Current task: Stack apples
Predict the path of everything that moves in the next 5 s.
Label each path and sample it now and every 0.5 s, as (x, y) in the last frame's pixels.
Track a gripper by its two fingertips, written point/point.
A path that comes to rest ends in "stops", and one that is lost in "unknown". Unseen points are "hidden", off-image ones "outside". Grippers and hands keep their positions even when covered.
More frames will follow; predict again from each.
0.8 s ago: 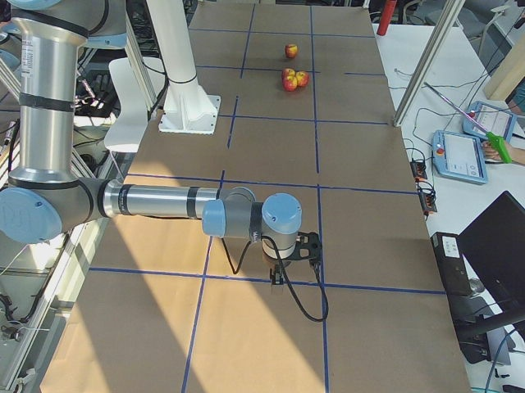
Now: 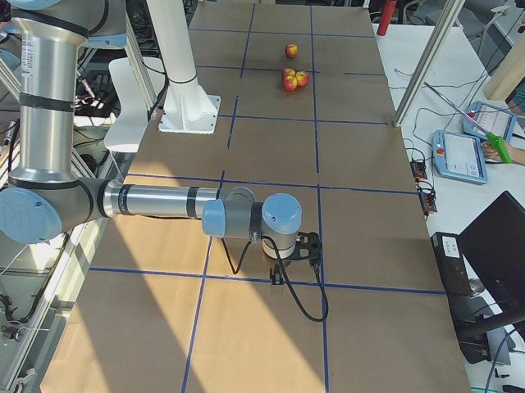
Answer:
red-yellow apple: (291, 51) (291, 51) (291, 51) (291, 51) (291, 51) (291, 51) (292, 49) (293, 48) (294, 48) (293, 58) (292, 65)
right gripper: outside outside (294, 33)/(293, 28) (294, 39)/(293, 34) (294, 46)/(293, 42) (294, 49)/(292, 44) (294, 49)/(292, 44) (294, 49)/(293, 44) (294, 50)/(293, 45) (294, 61)/(292, 56) (293, 69)/(292, 63)

